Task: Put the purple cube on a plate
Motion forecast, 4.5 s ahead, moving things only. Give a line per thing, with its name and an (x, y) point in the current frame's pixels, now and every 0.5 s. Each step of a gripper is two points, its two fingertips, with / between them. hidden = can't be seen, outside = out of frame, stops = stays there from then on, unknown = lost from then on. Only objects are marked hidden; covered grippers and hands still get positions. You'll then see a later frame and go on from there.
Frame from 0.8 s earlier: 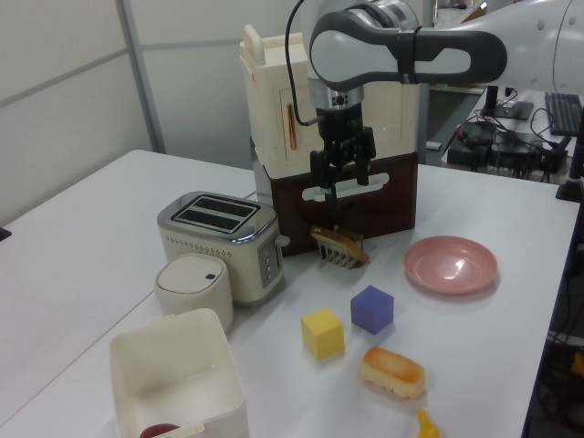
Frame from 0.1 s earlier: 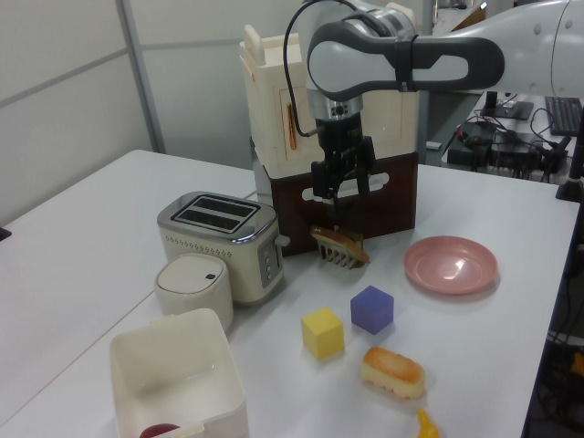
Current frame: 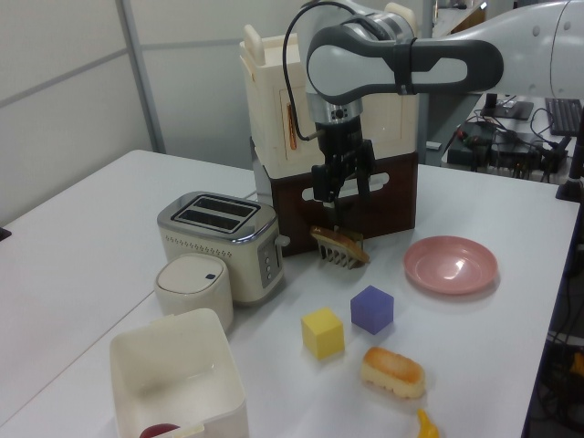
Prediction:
purple cube: (372, 309) (372, 309) (372, 309) (371, 308) (367, 304) (364, 304) (365, 302) (380, 277) (413, 255) (428, 256)
gripper: (363, 198)/(336, 218) (377, 237)/(352, 260) (387, 260)/(366, 287) (393, 281)/(374, 309) (389, 282)/(369, 310) (381, 274)/(359, 301) (374, 297)/(354, 323) (387, 272)/(373, 288) (432, 247)/(420, 260) (434, 238)/(416, 259)

